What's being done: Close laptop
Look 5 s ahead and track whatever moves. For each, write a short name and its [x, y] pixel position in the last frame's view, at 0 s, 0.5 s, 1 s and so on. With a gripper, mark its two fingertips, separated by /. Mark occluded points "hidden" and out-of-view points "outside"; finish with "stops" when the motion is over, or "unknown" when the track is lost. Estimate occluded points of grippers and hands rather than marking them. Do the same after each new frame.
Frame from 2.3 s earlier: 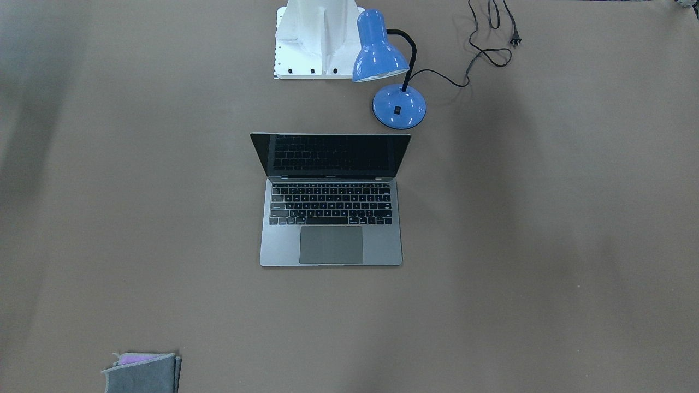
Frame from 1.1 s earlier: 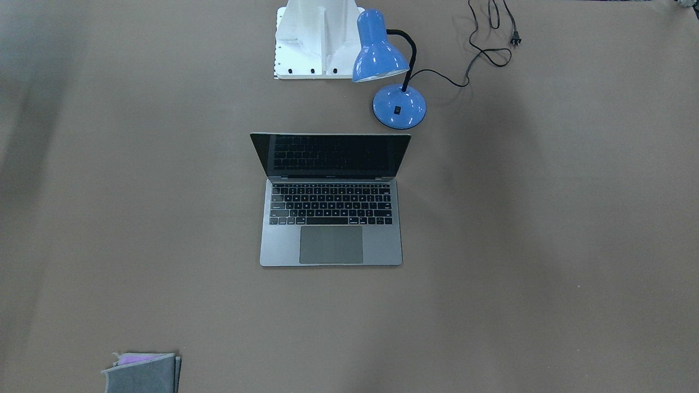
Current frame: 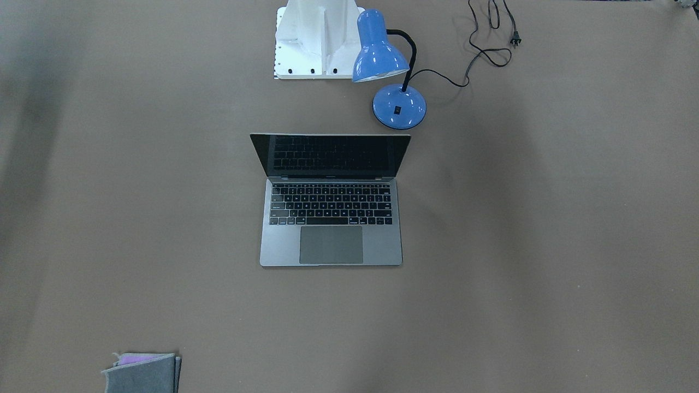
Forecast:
robot's left gripper: outside [687, 167]/[642, 141] [592, 141]/[557, 115] [532, 124]/[519, 115] [480, 115]/[480, 115] [447, 115]/[447, 115] [415, 118]/[415, 118] [402, 121]/[401, 121] stops
robot's right gripper: outside outside [27, 90]/outside [83, 86]/[77, 88] [133, 83]/[133, 83] [196, 65]/[196, 65] [230, 66]/[230, 66] [246, 72]/[246, 72] [264, 100]/[264, 100] [275, 124]/[275, 124] [275, 144]/[275, 144]

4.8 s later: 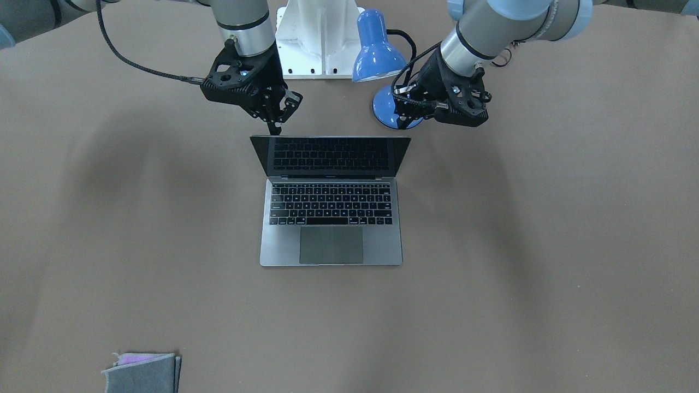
silver laptop: [331, 201] [331, 210] [331, 217] stops
robot's left gripper: [400, 124]/[399, 124] [397, 130]/[396, 130] [392, 150]/[392, 150] [387, 172]/[387, 172] [394, 204]/[394, 204] [395, 235]/[395, 235] [401, 246]/[401, 246] [400, 250]/[400, 250] [396, 254]/[396, 254] [392, 253]/[392, 253] [416, 242]/[398, 241]
robot's right gripper: [276, 139]/[276, 139] [277, 152]/[277, 152] [278, 167]/[278, 167] [281, 189]/[281, 189] [280, 203]/[280, 203] [284, 222]/[284, 222] [288, 243]/[288, 243] [284, 252]/[284, 252] [281, 254]/[281, 254] [287, 254]/[287, 254] [264, 256]/[264, 256]

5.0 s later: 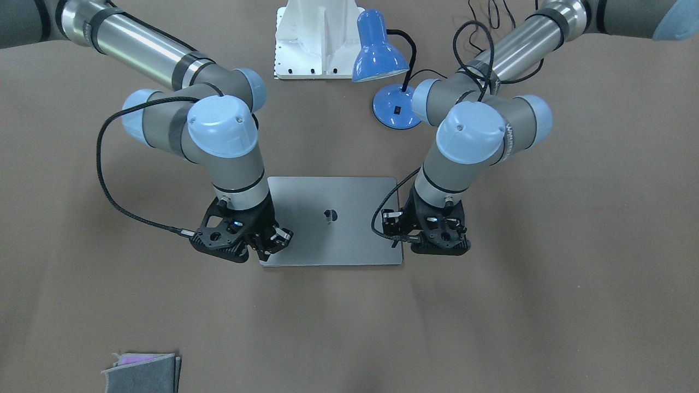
robot's left gripper: [411, 244]/[397, 243] [508, 202]/[460, 196] [643, 177]/[592, 165] outside outside outside outside outside outside stops
robot's right gripper: [267, 257]/[267, 257] [214, 229]/[186, 225] [81, 181]/[29, 182] outside outside outside outside outside outside stops

